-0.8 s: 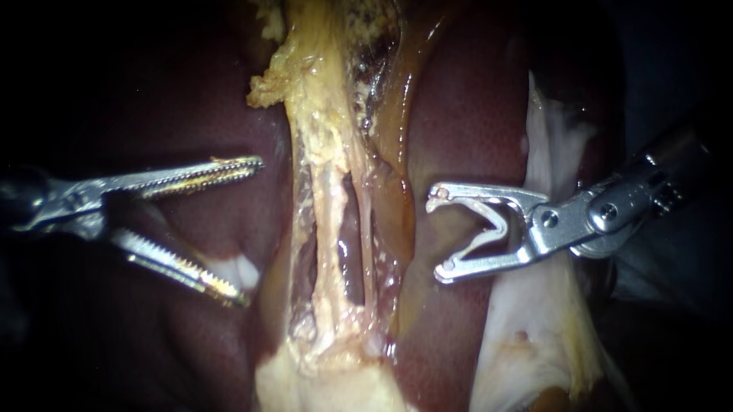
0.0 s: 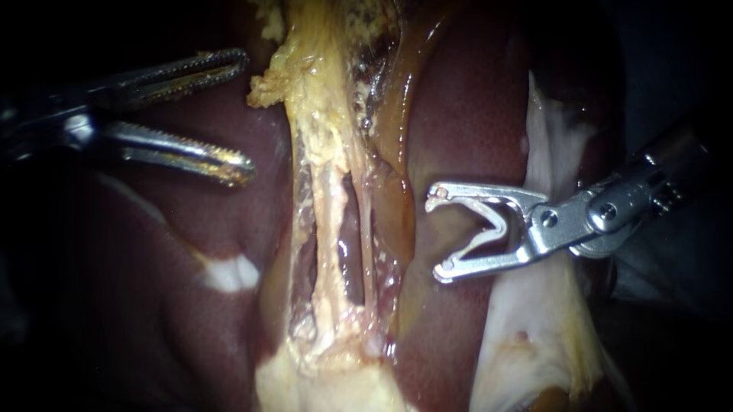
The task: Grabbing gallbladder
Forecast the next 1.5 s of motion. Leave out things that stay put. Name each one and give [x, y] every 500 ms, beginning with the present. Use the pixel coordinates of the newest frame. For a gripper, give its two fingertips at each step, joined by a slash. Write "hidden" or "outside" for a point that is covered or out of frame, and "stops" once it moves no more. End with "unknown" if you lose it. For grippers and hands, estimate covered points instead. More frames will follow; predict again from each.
left gripper: [246, 57]/[252, 174] [288, 39]/[303, 136] [318, 46]/[326, 91] [316, 56]/[317, 72]

